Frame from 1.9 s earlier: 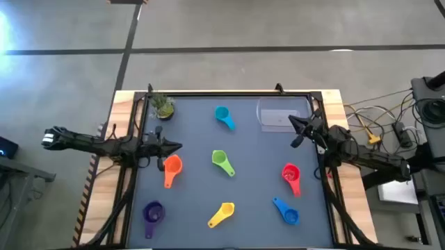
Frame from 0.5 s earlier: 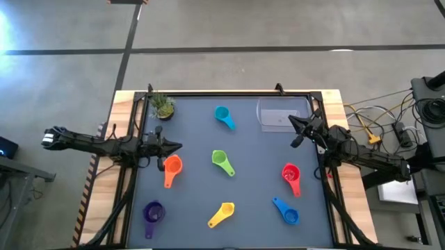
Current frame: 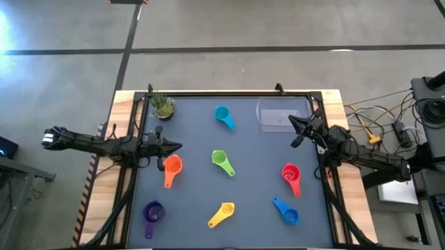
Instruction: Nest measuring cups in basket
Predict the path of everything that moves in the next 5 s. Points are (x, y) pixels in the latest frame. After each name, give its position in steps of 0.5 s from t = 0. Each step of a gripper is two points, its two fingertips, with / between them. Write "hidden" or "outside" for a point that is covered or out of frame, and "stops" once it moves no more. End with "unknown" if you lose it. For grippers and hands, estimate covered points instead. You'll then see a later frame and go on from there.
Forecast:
robot's left gripper: (182, 145)/(182, 145) (182, 145)/(182, 145) (182, 145)/(182, 145) (182, 143)/(182, 143) (174, 131)/(174, 131) (165, 160)/(168, 163) (160, 163)/(169, 170) (161, 168)/(170, 172) (165, 167)/(172, 169) (167, 165)/(174, 167) (166, 160)/(172, 161)

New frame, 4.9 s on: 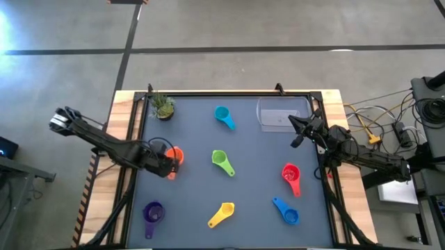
orange measuring cup: (174, 160) (174, 160) (173, 162) (166, 180) (160, 198) (154, 212) (154, 211) (152, 212) stops
robot's left gripper: (167, 163)/(174, 164) (163, 158)/(170, 159) (164, 159)/(168, 159) (172, 162)/(172, 162) (156, 190)/(156, 190) (150, 206)/(150, 206) (149, 204)/(149, 204) (141, 206)/(141, 206) (146, 209)/(146, 209) (144, 207)/(151, 210) (140, 208)/(151, 213)

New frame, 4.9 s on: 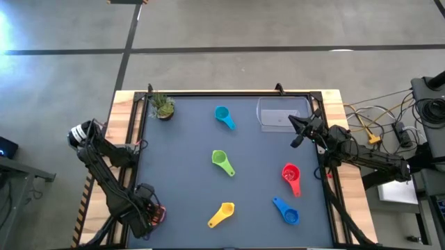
orange measuring cup: (152, 215) (155, 211) (159, 208) (168, 184) (180, 157) (186, 151) stops
purple measuring cup: (154, 219) (157, 216) (161, 213) (172, 188) (183, 160) (188, 155) stops
robot's left gripper: (140, 206)/(151, 211) (146, 215)/(155, 219) (154, 210)/(154, 211) (168, 177)/(168, 177) (180, 149)/(180, 149) (185, 150)/(185, 150) (183, 147)/(188, 150) (182, 132)/(188, 138) (207, 148)/(210, 154) (214, 154)/(217, 160) (214, 159)/(215, 165)

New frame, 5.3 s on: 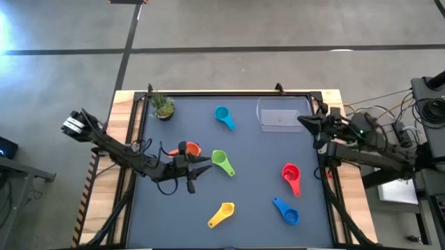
red measuring cup: (292, 177) (292, 177) (292, 177) (292, 177) (292, 177) (292, 177) (291, 178) (290, 180) (279, 176) (238, 151) (213, 141)
robot's right gripper: (290, 119)/(290, 119) (293, 131)/(293, 131) (296, 151)/(296, 151) (290, 162)/(290, 162) (292, 173)/(293, 170) (293, 169)/(297, 161) (292, 170)/(296, 163) (294, 169)/(294, 169) (280, 165)/(280, 165) (241, 132)/(241, 132) (217, 135)/(217, 135)

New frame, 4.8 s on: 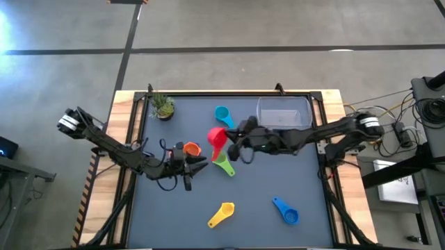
red measuring cup: (217, 141) (207, 142) (205, 139) (206, 139) (203, 145) (193, 149) (189, 150) (190, 153) stops
robot's left gripper: (206, 159)/(208, 163) (201, 153)/(205, 159) (201, 152)/(204, 157) (203, 155)/(203, 155) (201, 167)/(201, 167) (186, 165)/(186, 165) (183, 165)/(183, 165) (181, 170)/(182, 172) (169, 146)/(172, 150) (185, 152)/(189, 158) (184, 151)/(186, 155)
robot's right gripper: (224, 132)/(224, 132) (214, 132)/(214, 132) (213, 130)/(213, 130) (214, 130)/(214, 130) (235, 135)/(238, 128) (249, 146)/(251, 140) (251, 148)/(252, 142) (250, 148)/(252, 142) (250, 148)/(252, 142) (251, 149)/(253, 143) (254, 151)/(256, 144)

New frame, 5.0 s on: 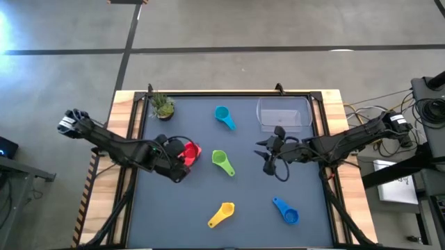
robot's left gripper: (184, 151)/(186, 155) (203, 146)/(204, 148) (204, 135)/(204, 135) (201, 136)/(201, 136) (206, 134)/(206, 134) (208, 137)/(208, 137) (206, 138)/(206, 138) (202, 137)/(202, 137) stops
robot's right gripper: (254, 151)/(256, 144) (257, 138)/(260, 132) (258, 131)/(262, 126) (254, 133)/(258, 129) (246, 147)/(249, 142) (237, 138)/(241, 132) (231, 131)/(238, 122) (224, 129)/(232, 119) (227, 126)/(235, 116) (223, 122)/(232, 113) (225, 122)/(234, 114)

